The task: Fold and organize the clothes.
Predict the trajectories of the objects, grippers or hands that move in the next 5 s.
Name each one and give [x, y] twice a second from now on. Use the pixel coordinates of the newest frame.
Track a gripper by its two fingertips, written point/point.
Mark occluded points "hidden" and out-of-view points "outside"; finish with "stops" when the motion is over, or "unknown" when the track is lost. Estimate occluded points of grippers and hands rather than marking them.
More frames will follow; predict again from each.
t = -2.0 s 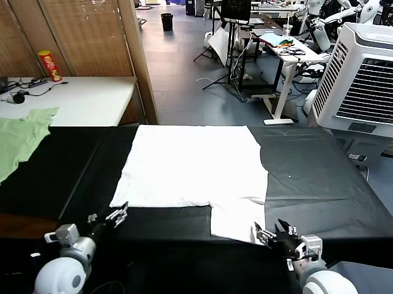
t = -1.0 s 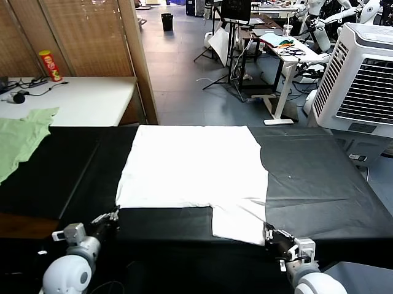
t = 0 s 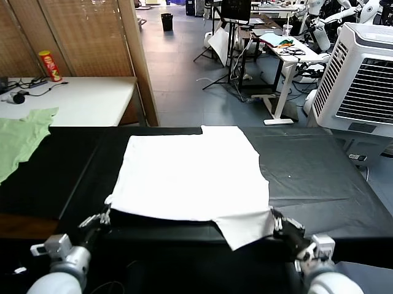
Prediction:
white t-shirt: [196, 181] [194, 167] [193, 164] [193, 164] [193, 165] [192, 172] [192, 188] [192, 191] stops
robot's left gripper: [110, 205]/[112, 204] [116, 181]/[118, 181] [113, 175]/[125, 173] [108, 186]/[130, 184] [118, 194]/[122, 193] [111, 204]/[113, 203] [104, 224]/[107, 224] [84, 229]/[110, 228] [88, 176]/[112, 176] [111, 154]/[130, 152] [115, 156]/[132, 154]
robot's right gripper: [270, 187]/[268, 187] [261, 168]/[259, 168] [269, 171]/[253, 173] [268, 186]/[249, 190] [263, 192]/[261, 192] [274, 212]/[272, 212] [278, 229]/[271, 230] [292, 200]/[267, 205] [284, 143]/[262, 145] [255, 138]/[237, 140] [246, 144]/[229, 146]

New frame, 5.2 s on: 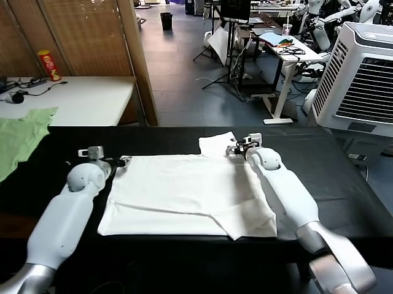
white t-shirt: [192, 192] [192, 191] [191, 193] [191, 201] [191, 206] [190, 207] [189, 207] [187, 207] [185, 206] stops
robot's left gripper: [121, 158]/[130, 157] [124, 158]/[126, 158] [117, 156]/[119, 156] [112, 180]/[114, 180] [108, 197]/[111, 197] [103, 206]/[111, 206] [90, 192]/[114, 192] [103, 192]/[119, 189] [109, 189]/[110, 189] [101, 181]/[112, 180] [92, 183]/[113, 179]
robot's right gripper: [240, 146]/[228, 147] [238, 139]/[237, 140] [254, 144]/[252, 144] [258, 170]/[257, 171] [256, 190]/[254, 191] [261, 195]/[252, 198] [276, 172]/[254, 176] [268, 174]/[251, 175] [261, 176]/[259, 176] [264, 177]/[254, 178] [272, 175]/[249, 178]

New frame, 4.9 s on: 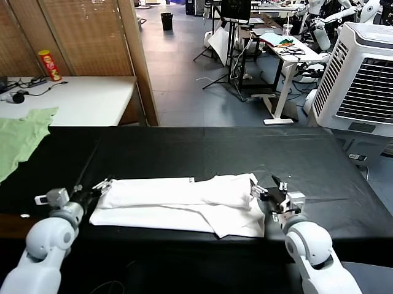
white t-shirt: [183, 205] [180, 204] [164, 203] [148, 202] [155, 202] [170, 202] [173, 202] [173, 202] [173, 202] [176, 200] [182, 198]
robot's left gripper: [91, 180]/[113, 177] [98, 201]/[119, 197] [109, 201]/[112, 200] [69, 192]/[72, 192] [104, 186]/[107, 186] [181, 191]/[183, 191] [194, 193]/[201, 193] [176, 183]/[197, 183] [135, 187]/[158, 187] [123, 194]/[146, 193] [122, 194]/[145, 192]
robot's right gripper: [272, 176]/[249, 178] [272, 174]/[249, 177] [273, 172]/[249, 175] [274, 174]/[250, 177] [279, 179]/[255, 181] [292, 187]/[267, 188] [281, 180]/[257, 184] [245, 180]/[224, 188] [222, 187]/[204, 190] [212, 184]/[210, 184] [220, 173]/[216, 174]

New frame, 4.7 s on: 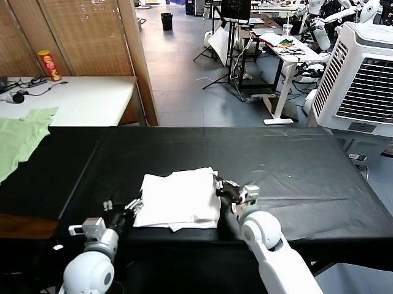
white t-shirt: [178, 199] [185, 197] [182, 196] [179, 196] [154, 190] [115, 181] [94, 178] [128, 193] [131, 195] [137, 193] [154, 187]
robot's left gripper: [120, 194]/[144, 193] [127, 193]/[148, 190] [137, 200]/[154, 193] [148, 200]/[153, 197] [128, 194]/[129, 193] [61, 169]/[64, 169] [103, 167]/[106, 168] [153, 184]/[170, 190] [132, 172]/[156, 178] [119, 180]/[145, 184] [115, 182]/[141, 185]
robot's right gripper: [214, 176]/[213, 176] [226, 173]/[214, 175] [243, 173]/[222, 176] [246, 172]/[224, 175] [259, 178]/[236, 181] [260, 181]/[236, 184] [261, 185]/[237, 188] [241, 191]/[219, 194] [201, 185]/[181, 187] [174, 185]/[161, 186] [186, 177]/[184, 178]

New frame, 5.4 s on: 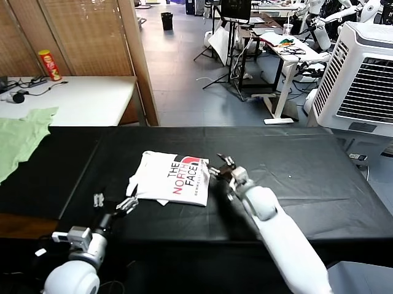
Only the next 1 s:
robot's left gripper: [113, 185]/[138, 187] [108, 190]/[134, 191] [108, 216]/[135, 216]
robot's right gripper: [212, 156]/[204, 160] [245, 174]/[223, 183] [281, 208]/[253, 212]

